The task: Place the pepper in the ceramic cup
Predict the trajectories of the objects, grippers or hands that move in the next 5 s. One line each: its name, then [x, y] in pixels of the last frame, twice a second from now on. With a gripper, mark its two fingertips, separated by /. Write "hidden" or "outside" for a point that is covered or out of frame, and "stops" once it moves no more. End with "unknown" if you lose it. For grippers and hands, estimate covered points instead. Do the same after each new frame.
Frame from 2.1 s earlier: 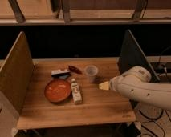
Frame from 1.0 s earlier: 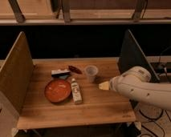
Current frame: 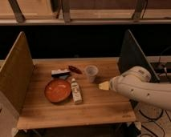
robot's right gripper: [101, 86]/[121, 84] [98, 83]/[117, 76] [89, 78]/[103, 66] [84, 76]/[96, 63] [88, 78]/[99, 65] [87, 77]/[95, 62] [86, 71]/[92, 57] [85, 70]/[91, 57] [88, 69]/[94, 56] [84, 69]/[89, 56] [77, 72]/[79, 59]

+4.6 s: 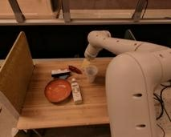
dark red pepper: [75, 70] [75, 70] [75, 70] [75, 70] [75, 70] hidden [75, 70] [75, 69] [75, 65] [75, 61] [76, 53]
robot's right gripper: [82, 70]/[87, 57] [76, 72]/[78, 59] [78, 71]/[78, 58] [78, 71]/[78, 58] [73, 73]/[72, 61] [71, 77]/[70, 66] [74, 76]/[74, 65] [74, 74]/[75, 69] [75, 69]/[75, 69] [74, 60]/[74, 60] [72, 50]/[72, 49]

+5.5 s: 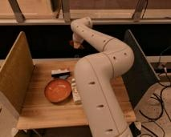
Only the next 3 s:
dark red pepper: [76, 45] [80, 51] [84, 59] [87, 65] [87, 66] [87, 66] [89, 70]
robot's right gripper: [76, 46]/[76, 45] [79, 50]/[79, 49] [84, 59]/[84, 58] [86, 64]/[86, 63] [86, 65]/[87, 64] [84, 68]/[89, 61] [82, 71]/[91, 58]

